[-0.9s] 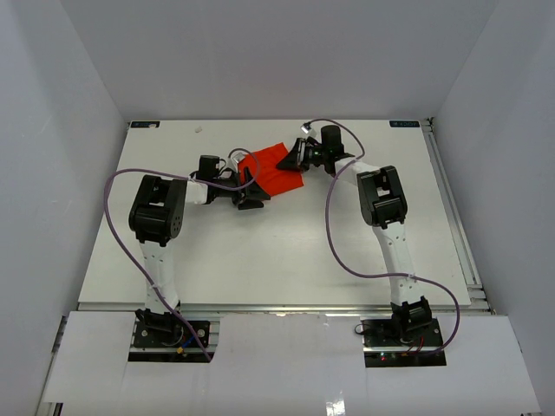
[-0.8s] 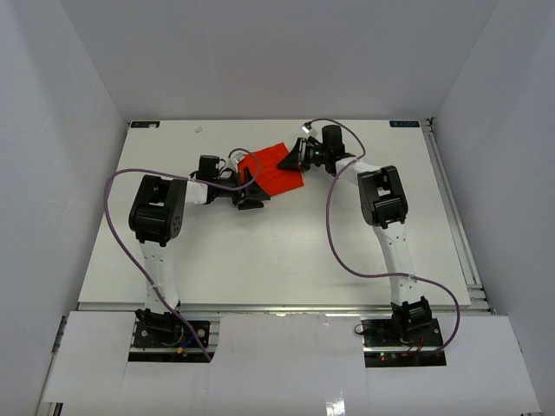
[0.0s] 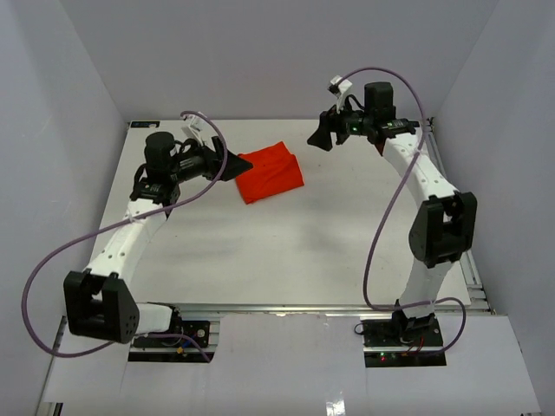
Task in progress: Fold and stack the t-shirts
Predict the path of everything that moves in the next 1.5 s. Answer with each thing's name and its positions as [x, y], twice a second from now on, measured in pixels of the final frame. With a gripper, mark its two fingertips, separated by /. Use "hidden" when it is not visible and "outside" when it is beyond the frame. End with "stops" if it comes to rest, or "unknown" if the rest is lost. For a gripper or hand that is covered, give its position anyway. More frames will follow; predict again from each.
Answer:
robot's left gripper: [236, 162]/[251, 164] [215, 162]/[234, 166] [206, 172]/[226, 178] [205, 177]/[226, 182]
robot's right gripper: [308, 141]/[320, 129] [344, 167]/[369, 150] [358, 171]/[388, 158] [360, 175]/[391, 164]

